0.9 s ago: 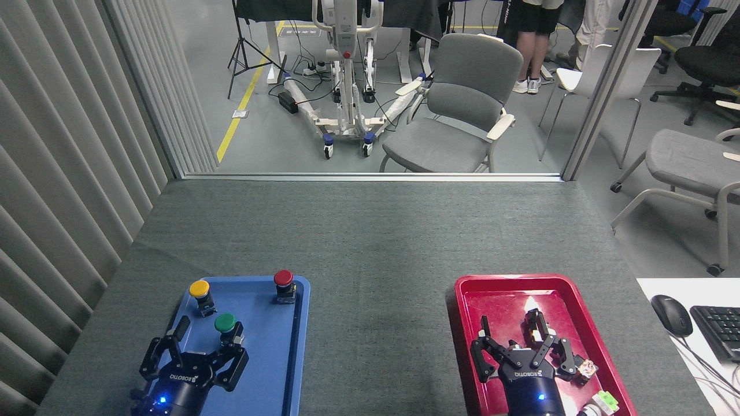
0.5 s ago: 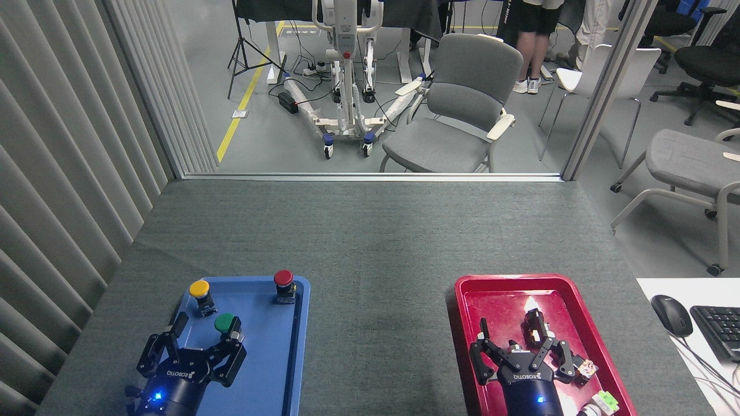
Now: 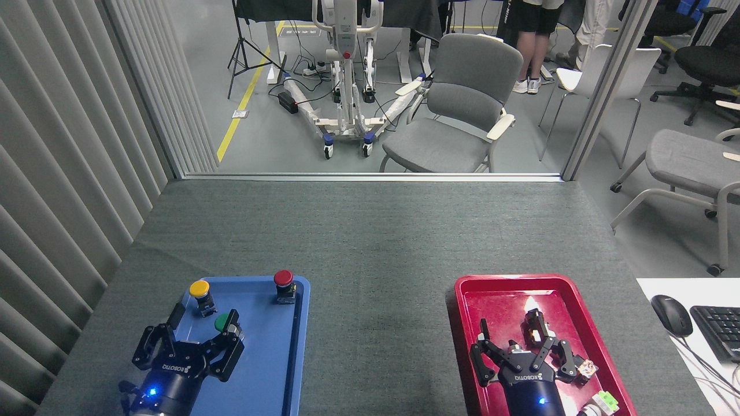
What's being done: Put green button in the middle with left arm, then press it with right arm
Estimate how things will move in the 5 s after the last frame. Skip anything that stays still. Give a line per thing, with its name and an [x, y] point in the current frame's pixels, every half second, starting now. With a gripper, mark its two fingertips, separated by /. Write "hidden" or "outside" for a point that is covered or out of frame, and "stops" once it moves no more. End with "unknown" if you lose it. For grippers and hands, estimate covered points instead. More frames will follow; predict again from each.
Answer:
green push button: [228, 330] [228, 330] [228, 330] [228, 330] [227, 330] [318, 316] [388, 333] [396, 342] stops
robot's left gripper: [183, 301]/[232, 306] [185, 308]/[233, 312] [181, 333]/[226, 336] [211, 322]/[251, 330] [235, 322]/[235, 322] [308, 297]/[308, 297] [408, 329]/[408, 329] [384, 324]/[418, 351] [319, 287]/[358, 308] [180, 297]/[227, 297] [176, 298]/[222, 298]
robot's right gripper: [536, 317]/[485, 320] [540, 320]/[488, 324] [545, 317]/[492, 321] [544, 312]/[491, 317] [542, 313]/[490, 319] [539, 314]/[487, 321] [538, 315]/[486, 322] [531, 314]/[479, 322] [479, 309]/[475, 310] [415, 316]/[415, 316] [403, 331]/[403, 331]

